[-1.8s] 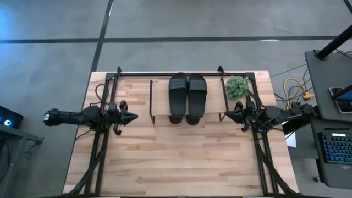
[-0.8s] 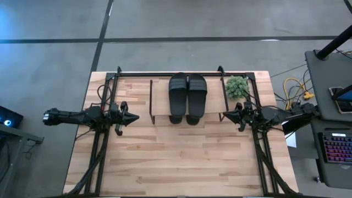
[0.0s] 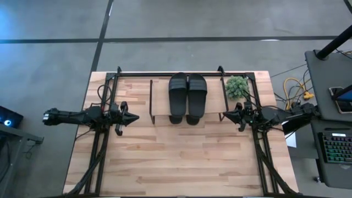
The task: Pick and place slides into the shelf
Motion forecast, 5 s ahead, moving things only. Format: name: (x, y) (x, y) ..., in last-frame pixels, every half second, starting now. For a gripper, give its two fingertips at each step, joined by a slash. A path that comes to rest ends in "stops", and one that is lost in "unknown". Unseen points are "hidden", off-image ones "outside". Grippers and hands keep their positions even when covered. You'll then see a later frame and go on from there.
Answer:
robot's right gripper: (223, 114)/(223, 114) (223, 113)/(223, 113) (224, 118)/(224, 118) (224, 118)/(224, 118) (224, 118)/(224, 118) (224, 118)/(224, 118) (224, 118)/(224, 118) (224, 118)/(224, 118) (224, 118)/(224, 118) (225, 125)/(225, 125) (225, 125)/(225, 125)

